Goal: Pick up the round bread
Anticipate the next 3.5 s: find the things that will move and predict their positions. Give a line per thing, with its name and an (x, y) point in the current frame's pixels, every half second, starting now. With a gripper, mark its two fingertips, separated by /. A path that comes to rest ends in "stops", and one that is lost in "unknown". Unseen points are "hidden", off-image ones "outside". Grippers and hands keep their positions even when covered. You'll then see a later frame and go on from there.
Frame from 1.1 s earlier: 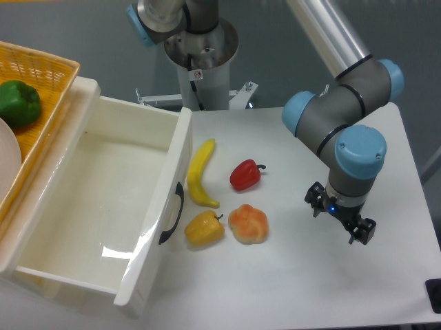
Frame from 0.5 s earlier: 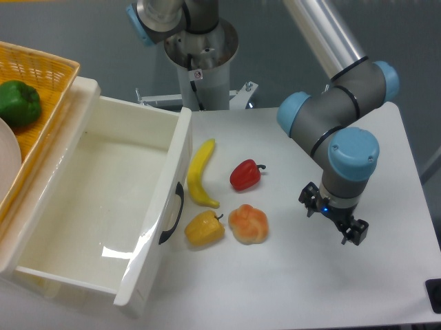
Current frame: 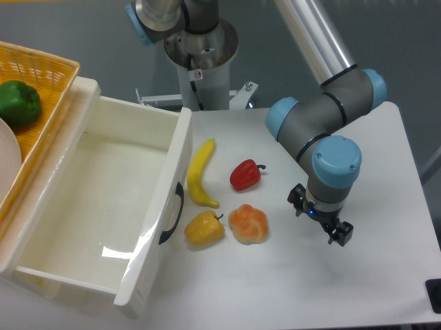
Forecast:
round bread: (249, 224) (249, 224) (249, 224) (249, 224) (256, 230) (263, 233) (285, 228) (305, 224)
gripper: (323, 241)/(294, 215) (314, 241)/(283, 219) (276, 229)/(246, 210) (272, 226)/(249, 212) (263, 222)/(263, 222) (270, 226)/(270, 226) (297, 226)/(297, 226) (316, 221)/(316, 221)

